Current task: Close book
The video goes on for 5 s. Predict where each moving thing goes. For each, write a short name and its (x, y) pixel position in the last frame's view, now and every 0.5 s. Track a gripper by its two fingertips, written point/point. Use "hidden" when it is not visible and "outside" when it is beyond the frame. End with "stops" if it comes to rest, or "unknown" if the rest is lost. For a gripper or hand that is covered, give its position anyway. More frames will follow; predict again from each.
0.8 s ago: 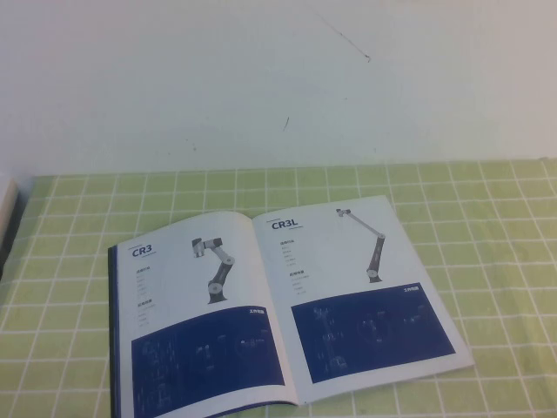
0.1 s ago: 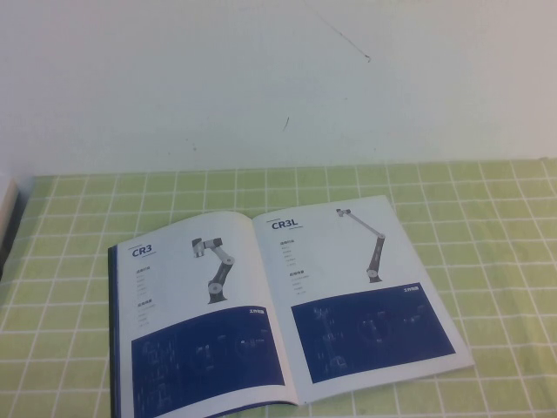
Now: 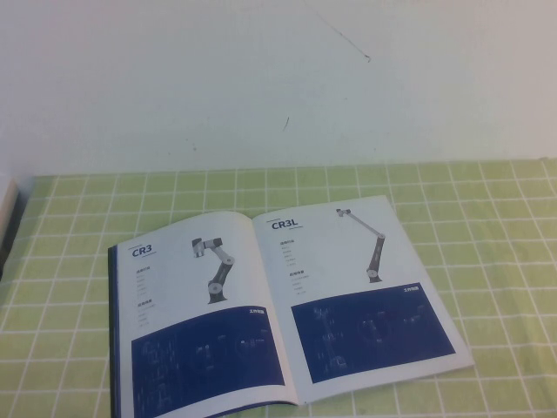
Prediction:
dark blue robot catalog book: (280, 309) (280, 309) (280, 309) (280, 309) (280, 309) (280, 309) (280, 309) (280, 309) (282, 308) (326, 296) (364, 279)
left gripper: outside outside outside outside (13, 331)/(17, 351) (58, 311)/(58, 328) (104, 303)/(99, 318) (126, 305)/(115, 322) (144, 294)/(128, 313) (245, 293)/(225, 307) (262, 228)/(255, 242)
right gripper: outside outside outside outside outside (430, 280)/(454, 305) (399, 297)/(415, 316) (378, 309)/(387, 321) (378, 308)/(386, 319) (376, 307)/(385, 318) (461, 227)/(473, 239)

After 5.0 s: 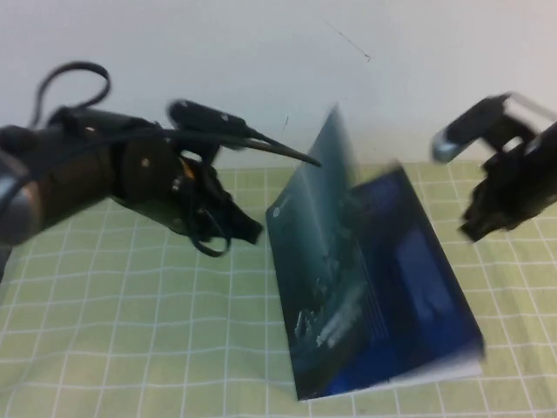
dark blue robot catalog book: (364, 279) (369, 291) (371, 295) stops
left gripper: (262, 228)/(255, 242) (89, 223)/(83, 241) (22, 390)/(23, 406) (31, 396)/(41, 401) outside outside outside outside outside outside (4, 408)/(15, 411)

